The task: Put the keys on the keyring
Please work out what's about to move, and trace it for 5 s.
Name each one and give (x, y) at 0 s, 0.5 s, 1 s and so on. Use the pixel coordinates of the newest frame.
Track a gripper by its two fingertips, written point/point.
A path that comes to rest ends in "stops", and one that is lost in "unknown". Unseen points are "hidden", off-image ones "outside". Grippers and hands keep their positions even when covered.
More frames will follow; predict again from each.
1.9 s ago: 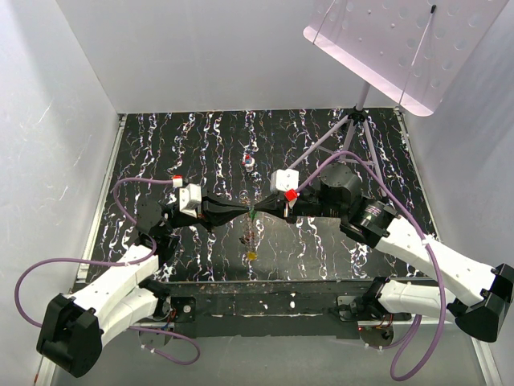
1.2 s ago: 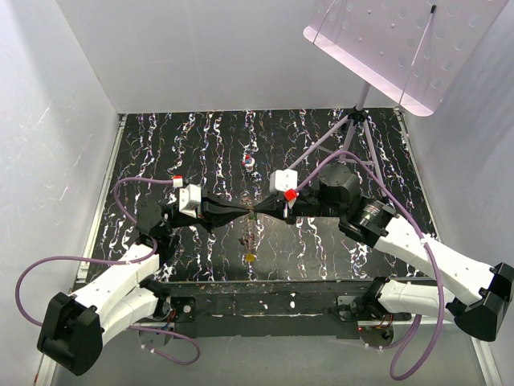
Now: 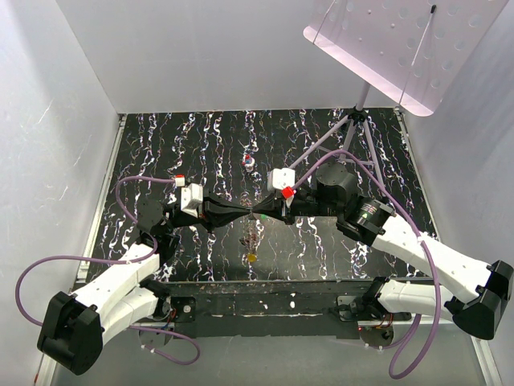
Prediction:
green-capped key: (261, 216) (262, 216) (262, 216) (258, 217) (252, 218) (250, 217) (247, 214) (246, 213) (246, 215) (246, 219) (247, 220)
robot's left gripper: (250, 209)/(250, 211) (250, 209)/(250, 211) (250, 210)/(250, 212) (250, 209)/(250, 211) (247, 206)/(247, 208) (244, 205)/(244, 206) (241, 200)/(242, 201) (240, 202)/(241, 203) (241, 206)/(241, 208) stops
robot's right gripper: (252, 210)/(252, 210) (252, 210)/(252, 210) (252, 211)/(252, 211) (253, 212)/(253, 212) (253, 212)/(253, 212) (249, 213)/(249, 213) (250, 221)/(250, 216) (257, 232)/(256, 215) (267, 234)/(266, 213) (272, 239)/(272, 217) (270, 238)/(271, 215)

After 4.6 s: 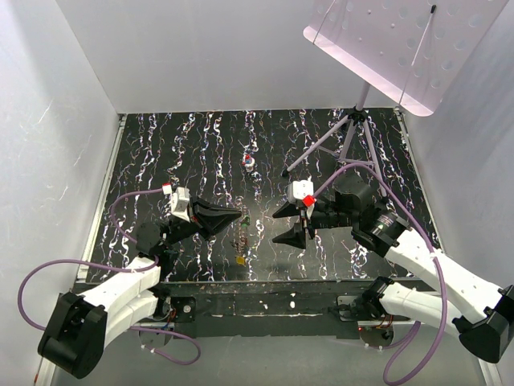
robot's right gripper: (272, 239)/(272, 217) (269, 238)/(270, 214) (268, 237)/(269, 214) (268, 237)/(269, 214) (268, 237)/(268, 214) (267, 236)/(267, 213) (266, 235)/(267, 212) (264, 233)/(265, 210) (263, 232)/(264, 210) (261, 229)/(263, 208) (251, 213)/(252, 204)

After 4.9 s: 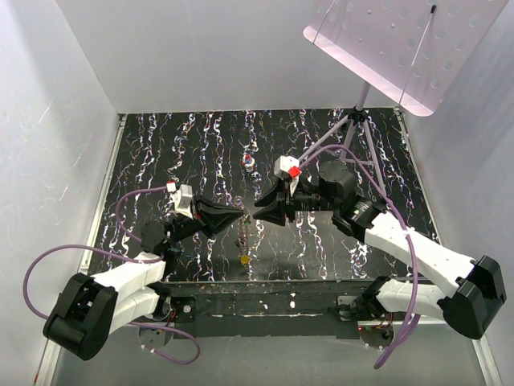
large keyring with tagged keys: (243, 228) (243, 228) (243, 229) (243, 229) (243, 230) (243, 229) (246, 231) (259, 235) (268, 240) (270, 243) (271, 245)
green-capped key: (247, 220) (247, 221) (248, 222) (248, 222) (248, 222) (249, 222) (251, 224) (264, 230) (275, 237) stops
robot's left gripper: (242, 209)/(243, 211) (243, 210)/(243, 211) (244, 212)/(244, 213) (244, 211)/(244, 212) (244, 212)/(244, 213) (244, 211)/(245, 212) (244, 210)/(245, 213) (238, 198)/(243, 220) (254, 207)/(256, 227) (268, 215)/(267, 226) (272, 223)/(271, 230)
robot's right gripper: (252, 215)/(254, 205) (249, 213)/(250, 209) (246, 211)/(247, 209) (246, 214)/(246, 211) (246, 214)/(246, 211) (246, 214)/(246, 214) (247, 216)/(247, 216) (262, 226)/(262, 226) (273, 229)/(273, 229) stops

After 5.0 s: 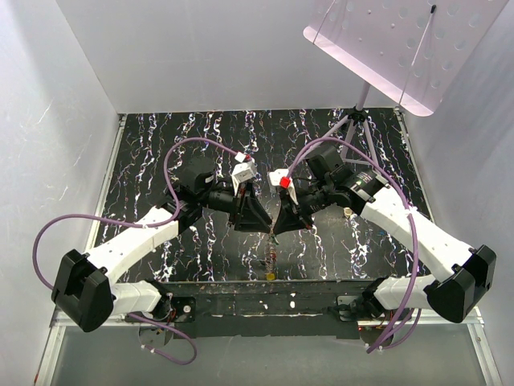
large keyring with tagged keys: (271, 245) (269, 245) (267, 244) (266, 243) (268, 234) (265, 233) stops
green-capped key: (275, 240) (275, 240) (277, 237) (275, 236) (270, 227) (268, 224) stops
robot's left gripper: (272, 223)/(271, 230) (274, 227)/(273, 231) (273, 229)/(273, 230) (269, 230)/(268, 231) (264, 217)/(264, 218) (263, 213)/(263, 214) stops
robot's right gripper: (273, 231)/(273, 231) (273, 229)/(273, 229) (273, 229)/(273, 229) (276, 222)/(274, 215) (269, 216)/(269, 210) (268, 214)/(268, 209) (268, 216)/(268, 212) stops

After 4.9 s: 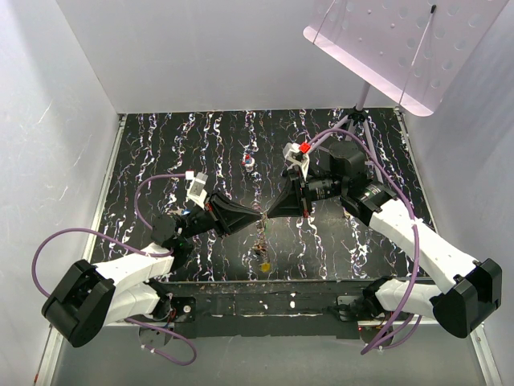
large keyring with tagged keys: (262, 232) (260, 232) (259, 232) (259, 231) (265, 237) (271, 246) (272, 249) (271, 249) (271, 250) (270, 250) (263, 246)
green-capped key: (265, 224) (265, 226) (266, 228) (266, 230) (272, 235) (278, 242) (279, 244) (279, 244) (279, 243) (277, 242) (266, 244)
robot's left gripper: (260, 213)/(260, 214) (261, 214)/(261, 215) (260, 213)/(260, 214) (260, 213)/(260, 214) (254, 203)/(251, 220) (258, 208)/(256, 221) (271, 222)/(271, 229) (275, 227)/(276, 231) (276, 230)/(276, 233) (276, 232)/(276, 232) (264, 230)/(264, 231)
robot's right gripper: (266, 214)/(266, 214) (265, 220)/(265, 220) (266, 221)/(265, 215) (263, 219)/(262, 216) (266, 222)/(266, 222) (278, 237)/(278, 237) (277, 234)/(277, 234) (277, 234)/(277, 234) (276, 233)/(276, 233) (276, 232)/(276, 232) (284, 232)/(279, 222)

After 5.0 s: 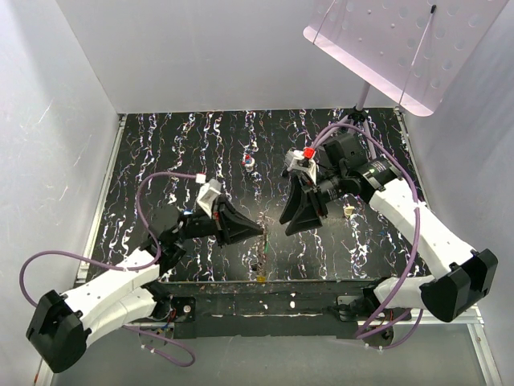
large keyring with tagged keys: (262, 245) (260, 212) (252, 221) (253, 217) (254, 213) (255, 219) (254, 219) (253, 213) (253, 218) (254, 218) (258, 220)
green-capped key: (265, 244) (267, 207) (261, 206) (262, 206) (262, 207) (263, 211) (262, 212) (260, 212) (260, 211) (262, 210) (267, 213)
robot's left gripper: (263, 228)/(263, 229) (256, 197)/(256, 197) (253, 195)/(253, 195) (254, 195)/(254, 195) (255, 195)/(255, 196) (255, 195)/(255, 195) (255, 195)/(255, 195) (255, 195)/(255, 195) (255, 195)/(255, 195) (255, 195)/(255, 196) (252, 199)/(252, 205)
robot's right gripper: (284, 232)/(279, 222) (269, 205)/(266, 197) (264, 191)/(264, 186) (262, 194)/(262, 192) (261, 195)/(261, 193) (261, 197)/(260, 197) (260, 199)/(260, 199) (259, 203)/(258, 201) (258, 201)/(257, 198) (257, 198)/(257, 198) (260, 202)/(260, 202)

